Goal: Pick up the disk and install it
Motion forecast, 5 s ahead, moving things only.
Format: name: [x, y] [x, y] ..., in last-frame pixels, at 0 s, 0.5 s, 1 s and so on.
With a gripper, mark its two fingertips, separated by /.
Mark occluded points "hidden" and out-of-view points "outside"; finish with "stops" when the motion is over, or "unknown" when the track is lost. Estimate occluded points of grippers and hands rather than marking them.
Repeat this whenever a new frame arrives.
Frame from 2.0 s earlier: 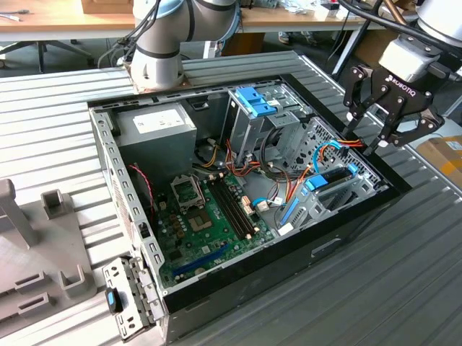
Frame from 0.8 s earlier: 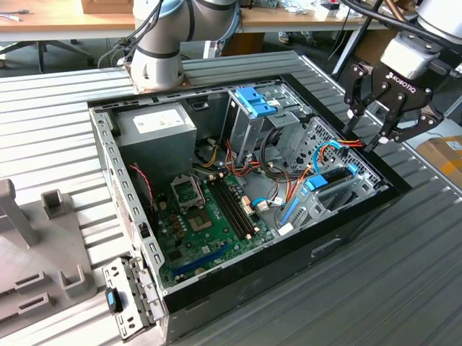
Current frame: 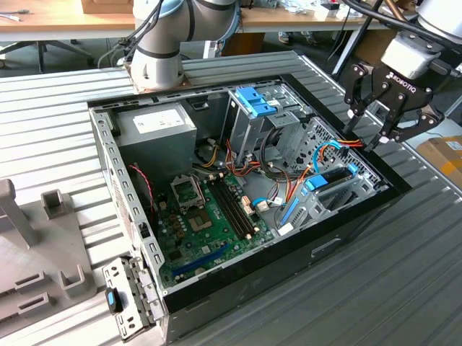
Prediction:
gripper: [350, 130]/[370, 146] [350, 130]/[370, 146] [352, 128]/[372, 143] [353, 127]/[374, 142] [355, 126]/[376, 140] [358, 124]/[379, 138] stops

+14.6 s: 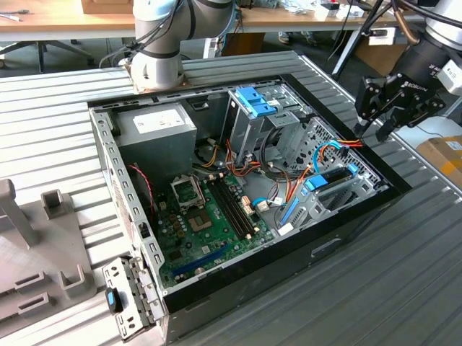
gripper: [359, 133]/[380, 137] [358, 133]/[379, 138] [356, 135]/[377, 139] [356, 136]/[376, 140] [358, 139]/[378, 143] [356, 140]/[376, 144] [356, 140]/[376, 144] [358, 141]/[373, 144] [360, 142]/[370, 144] stops

